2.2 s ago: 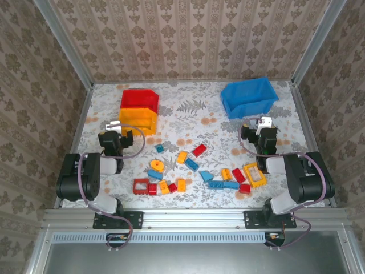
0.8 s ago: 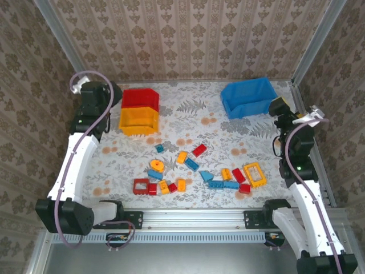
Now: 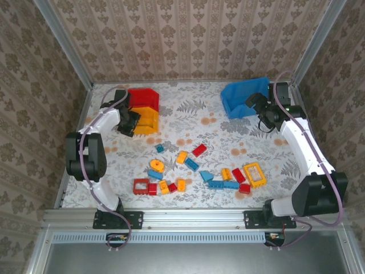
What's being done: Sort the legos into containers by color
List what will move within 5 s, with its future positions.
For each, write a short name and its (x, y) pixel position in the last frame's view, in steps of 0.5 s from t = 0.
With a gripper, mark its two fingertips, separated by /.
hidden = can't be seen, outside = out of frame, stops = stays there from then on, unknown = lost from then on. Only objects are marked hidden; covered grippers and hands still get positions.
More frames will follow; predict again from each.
yellow bin: (139, 120) (141, 120) (145, 120) (151, 118) (157, 117) (158, 121) (161, 122) stops
red bin: (140, 100) (143, 99) (152, 101) (166, 104) (178, 109) (184, 118) (187, 120) stops
blue bin: (249, 98) (249, 98) (249, 98) (245, 99) (238, 103) (232, 109) (224, 111) (219, 112) stops
robot's left gripper: (133, 133)/(137, 122) (135, 130)/(137, 125) (135, 129)/(136, 127) (138, 122)/(139, 121) (144, 118)/(145, 118) (148, 120)/(149, 120) (152, 120)/(153, 120) (148, 121)/(155, 119) (147, 116)/(160, 114) (184, 144)/(194, 147) (190, 145)/(199, 148)
robot's right gripper: (251, 103)/(264, 117) (258, 96)/(268, 111) (255, 94)/(262, 107) (255, 101)/(259, 108) (255, 106)/(256, 107) (241, 105)/(243, 105) (230, 105)/(231, 106) (227, 105)/(236, 105) (247, 117)/(256, 120) (254, 165)/(262, 170) (257, 171)/(265, 175)

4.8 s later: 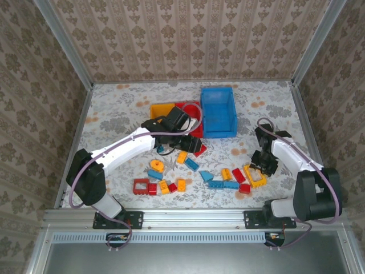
yellow window frame lego: (255, 175) (256, 173) (257, 171) (259, 169) (257, 164) (258, 157) (229, 118) (215, 103) (213, 106) (213, 109) (213, 111)
robot's left gripper: (189, 145)/(199, 148) (200, 145)/(209, 149) (205, 149)/(213, 153) (207, 150)/(215, 154) (207, 150)/(215, 153) (207, 146)/(216, 149) (188, 111)/(198, 112) (194, 99)/(206, 101) (199, 104)/(210, 108) (198, 110)/(209, 114) (180, 112)/(191, 115)
robot's right gripper: (256, 170)/(264, 174) (259, 169)/(267, 173) (259, 166)/(268, 170) (262, 165)/(268, 168) (261, 162)/(265, 164) (264, 157)/(266, 159) (236, 104)/(238, 104) (218, 101)/(219, 101) (216, 107)/(220, 107) (216, 102)/(222, 102) (220, 96)/(231, 95)

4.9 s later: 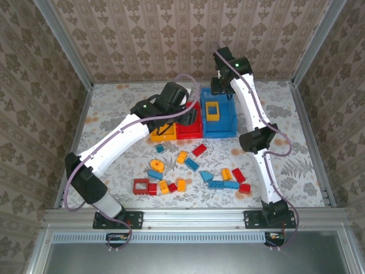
red window frame lego: (141, 186) (141, 186) (141, 186) (141, 186) (140, 185) (139, 183) (144, 154) (156, 120) (163, 112) (165, 114) (166, 119)
robot's left gripper: (181, 112)/(192, 115) (166, 123)/(178, 125) (133, 170)/(145, 168) (128, 186)/(136, 183) (129, 190)/(136, 187) (131, 186)/(134, 185) (134, 159)/(136, 158) (150, 118)/(152, 118) (156, 114)/(158, 114) (159, 116)/(161, 116) (159, 119)/(164, 119)
robot's right gripper: (217, 92)/(228, 91) (229, 124)/(244, 122) (206, 167)/(217, 159) (194, 173)/(203, 161) (194, 173)/(202, 161) (193, 172)/(201, 161) (189, 152)/(199, 142) (187, 125)/(200, 119) (182, 119)/(195, 114) (175, 121)/(187, 115) (177, 124)/(190, 118)

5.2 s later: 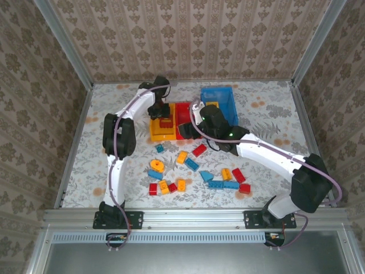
long blue lego brick: (192, 164) (192, 164) (192, 164) (191, 164) (191, 164) (188, 150) (181, 122) hidden (183, 126) hidden hidden
robot's left gripper: (159, 119)/(165, 118) (156, 112)/(165, 111) (154, 131)/(166, 130) (142, 152)/(155, 149) (141, 154)/(153, 151) (144, 151)/(156, 148) (150, 135)/(163, 132) (152, 137)/(165, 136) (163, 146)/(175, 148) (192, 145)/(203, 153) (195, 150)/(201, 154)
robot's right gripper: (181, 126)/(194, 120) (197, 130)/(211, 124) (199, 159)/(211, 150) (194, 174)/(204, 164) (190, 171)/(197, 164) (191, 161)/(196, 157) (181, 120)/(186, 119) (180, 120)/(188, 120) (185, 114)/(195, 114) (216, 148)/(231, 145) (219, 149)/(233, 146)

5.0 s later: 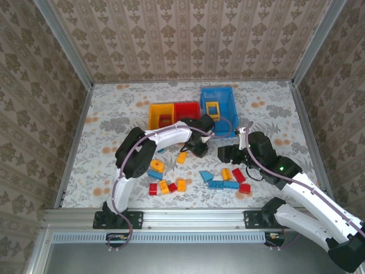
red lego brick: (199, 150) hidden hidden (160, 132) (160, 132) (160, 131) (160, 131) (160, 131) (160, 131) hidden hidden
yellow lego brick: (182, 157) (182, 157) (182, 157) (182, 157) (182, 157) (182, 157) (182, 157) (190, 153) (213, 137) (212, 131) (212, 127)
robot's left gripper: (195, 150)/(200, 154) (182, 145)/(187, 148) (156, 132)/(162, 134) (156, 129)/(164, 131) (156, 125)/(168, 128) (143, 149)/(156, 150) (141, 153)/(154, 156) (141, 156)/(154, 159) (160, 145)/(172, 148) (203, 131)/(215, 140) (203, 130)/(214, 139)
robot's right gripper: (219, 149)/(233, 146) (216, 151)/(229, 147) (197, 140)/(209, 135) (196, 139)/(209, 134) (205, 148)/(218, 144) (178, 155)/(190, 153) (177, 155)/(189, 157) (183, 156)/(189, 157) (216, 131)/(222, 132) (212, 124)/(218, 125) (211, 122)/(220, 124)

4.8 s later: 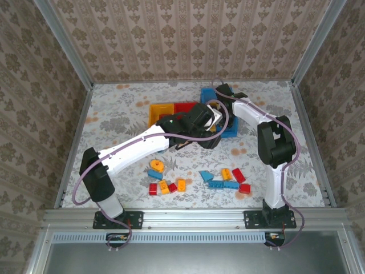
small square blue lego: (160, 148) hidden hidden hidden hidden hidden hidden (190, 130) stops
robot's left gripper: (204, 130)/(216, 139) (184, 138)/(196, 144) (148, 154)/(164, 152) (152, 152)/(165, 148) (156, 149)/(162, 148) (174, 129)/(180, 128) (185, 127)/(190, 127) (185, 130)/(195, 129) (180, 124)/(193, 122) (177, 151)/(190, 154) (179, 154)/(191, 159)
robot's right gripper: (211, 124)/(219, 126) (214, 116)/(224, 117) (197, 157)/(208, 151) (190, 159)/(202, 149) (190, 158)/(202, 148) (203, 141)/(217, 135) (209, 134)/(223, 131) (209, 135)/(224, 132) (218, 136)/(232, 134) (222, 171)/(233, 170) (221, 177)/(232, 177)

